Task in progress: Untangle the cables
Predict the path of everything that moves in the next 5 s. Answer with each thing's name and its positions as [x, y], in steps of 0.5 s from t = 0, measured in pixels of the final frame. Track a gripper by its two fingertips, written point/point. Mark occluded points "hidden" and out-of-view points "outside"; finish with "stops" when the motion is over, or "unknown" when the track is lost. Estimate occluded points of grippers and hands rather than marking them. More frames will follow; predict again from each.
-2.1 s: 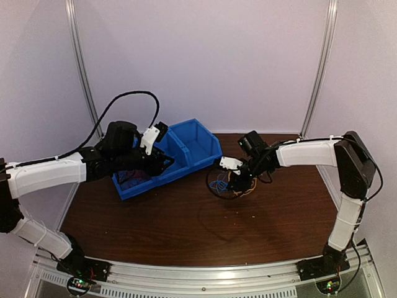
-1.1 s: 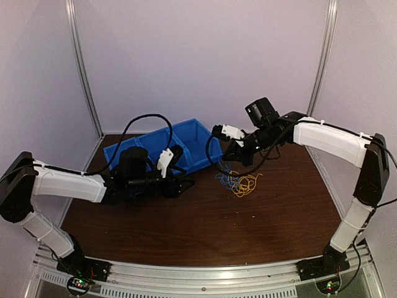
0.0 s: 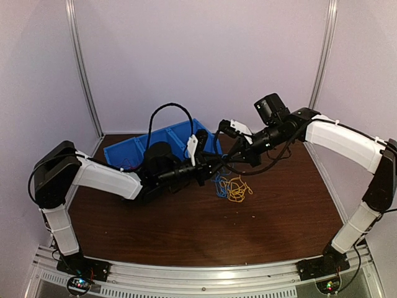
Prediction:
blue cable: [221, 183] [215, 195] [216, 197] [217, 197] [218, 197] [218, 198] [216, 195] [200, 156] [174, 127] [159, 134] [179, 168]
short yellow cable: [236, 188] [234, 188] [233, 188] [233, 188] [233, 188] [234, 188] [234, 187] [229, 180] [226, 180] [230, 180] [229, 190]
long yellow cable: [236, 189] [236, 190] [236, 190] [236, 190] [236, 190] [237, 191] [237, 190] [237, 189] [236, 188] [236, 188] [233, 205]
left gripper: [225, 156]/[225, 160] [223, 155]/[223, 158] [207, 153]/[212, 160] [213, 186]/[211, 189] [219, 195]/[218, 199] [218, 197]/[217, 201] [216, 194]/[214, 197] [192, 131]/[191, 134] [162, 75]/[162, 78] [154, 67]/[153, 70] [175, 111]/[174, 114]
right gripper: [226, 158]/[228, 161] [227, 164]/[229, 167] [224, 171]/[226, 174] [235, 178]/[238, 181] [235, 189]/[238, 192] [234, 193]/[237, 195] [235, 193]/[237, 195] [235, 190]/[237, 192] [235, 188]/[237, 190] [239, 168]/[239, 173] [240, 155]/[237, 165]

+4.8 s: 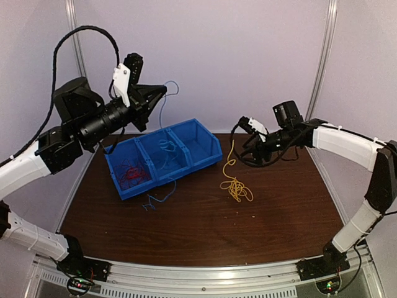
blue cable: [165, 152] [189, 182] [188, 190] [189, 191] [197, 195] [204, 206] [205, 207] [205, 207] [207, 205] stops
short yellow cable: [233, 174] [226, 203] [228, 212] [228, 209] [227, 201] [226, 201] [229, 199] [232, 196] [234, 174] [234, 149] [229, 124]
long yellow cable: [237, 189] [230, 217] [230, 217] [230, 217] [230, 217] [230, 217] [230, 217] [231, 217] [233, 206] [232, 197] [223, 195]
left gripper: [166, 88]/[166, 91] [181, 131]/[180, 134] [180, 145]/[178, 147] [182, 146]/[181, 149] [200, 162]/[198, 164] [214, 171]/[220, 180] [226, 167]/[230, 173] [238, 161]/[237, 164] [240, 123]/[239, 126] [239, 82]/[239, 85] [233, 43]/[233, 46]
right gripper: [243, 146]/[241, 156] [240, 169]/[239, 176] [251, 197]/[258, 199] [259, 185]/[267, 188] [254, 165]/[262, 169] [252, 163]/[259, 168] [263, 164]/[270, 169] [275, 163]/[282, 169] [265, 156]/[266, 166] [249, 156]/[248, 170] [229, 173]/[229, 183]

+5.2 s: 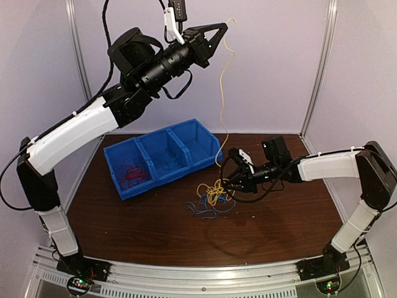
short yellow cable: [224, 113] [222, 98] [163, 87] [210, 97] [201, 107] [197, 112] [200, 110] [204, 105] [190, 118] [188, 134] [191, 144]
long yellow cable: [215, 193] [224, 186] [228, 186] stops
left gripper: [226, 24]/[226, 27] [215, 16]/[215, 19] [165, 0]/[166, 0] [195, 34]/[195, 37] [194, 50]/[194, 53] [197, 57]/[197, 60] [198, 57]/[198, 59] [195, 54]/[195, 57] [187, 73]/[187, 75] [187, 102]/[187, 104] [186, 117]/[186, 119]
right gripper: [223, 183]/[225, 186] [231, 183]/[233, 185] [246, 178]/[247, 181] [259, 156]/[254, 164] [268, 157]/[261, 165] [271, 157]/[263, 166] [273, 157]/[265, 166] [274, 157]/[266, 166] [274, 158]/[267, 166] [274, 160]/[266, 169] [273, 162]/[265, 170]

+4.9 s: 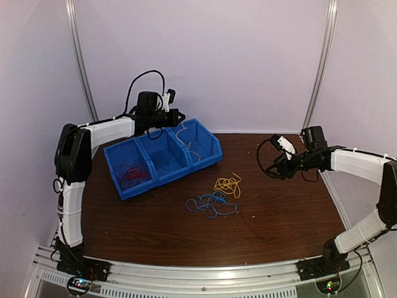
short yellow cable: [188, 141] [198, 152] stops
long yellow cable: [228, 186] [228, 186] [228, 186] [228, 186] [228, 186] [228, 186] [228, 186] [228, 186] [230, 183] [236, 173] [239, 171]
left gripper: [185, 115]/[185, 117] [187, 120]/[187, 122] [180, 110]/[179, 113] [176, 135]/[176, 138] [169, 129]/[179, 138] [167, 128]/[181, 138] [169, 129]/[182, 139] [170, 130]/[182, 140] [177, 136]/[189, 146] [203, 155]/[213, 168] [219, 168]/[229, 179]
right gripper: [273, 161]/[265, 170] [273, 162]/[265, 171] [271, 162]/[264, 171] [243, 165]/[243, 168] [236, 175]/[238, 177] [234, 177]/[236, 180] [234, 176]/[236, 178] [234, 175]/[236, 177] [237, 166]/[238, 168] [243, 137]/[244, 139] [247, 131]/[247, 133]

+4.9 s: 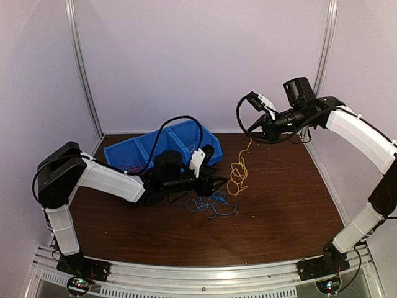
long yellow cable: [239, 171] [238, 168] [238, 166] [241, 157] [251, 143] [258, 140] [263, 132] [259, 140] [252, 174] [258, 190] [259, 191]
left gripper: [217, 169]/[227, 180] [226, 165]/[237, 176] [233, 167]/[234, 171] [227, 183]/[226, 185] [225, 189]/[224, 191] [223, 195]/[222, 197] [223, 196]/[221, 199] [219, 191]/[217, 194] [221, 174]/[220, 176] [231, 187]/[229, 189] [232, 187]/[231, 189]
right gripper: [246, 131]/[247, 133] [248, 129]/[249, 131] [249, 125]/[250, 127] [268, 83]/[269, 85] [298, 37]/[299, 40] [306, 25]/[306, 27] [325, 8]/[326, 11] [322, 26]/[323, 29] [305, 136]/[306, 138] [299, 162]/[300, 164] [268, 171]/[268, 176]

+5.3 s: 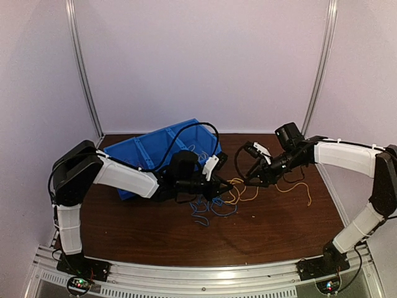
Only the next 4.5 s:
long yellow cable: [259, 191] [257, 189] [256, 188] [257, 188] [257, 188] [253, 179] [247, 168] [250, 161] [296, 160] [280, 127]
left gripper: [233, 186]/[232, 188] [233, 189]/[231, 191] [222, 185]/[226, 191] [222, 183]/[229, 190] [227, 186]/[229, 189] [203, 172]/[202, 174] [169, 157]/[169, 159] [149, 153]/[149, 156] [161, 161]/[160, 164] [163, 160]/[162, 163]
right gripper: [246, 177]/[244, 184] [243, 178]/[243, 181] [244, 175]/[245, 177] [245, 174]/[246, 177] [246, 174]/[246, 177] [253, 171]/[254, 173] [266, 162]/[267, 165] [279, 148]/[280, 151] [287, 116]/[288, 118] [292, 83]/[292, 85]

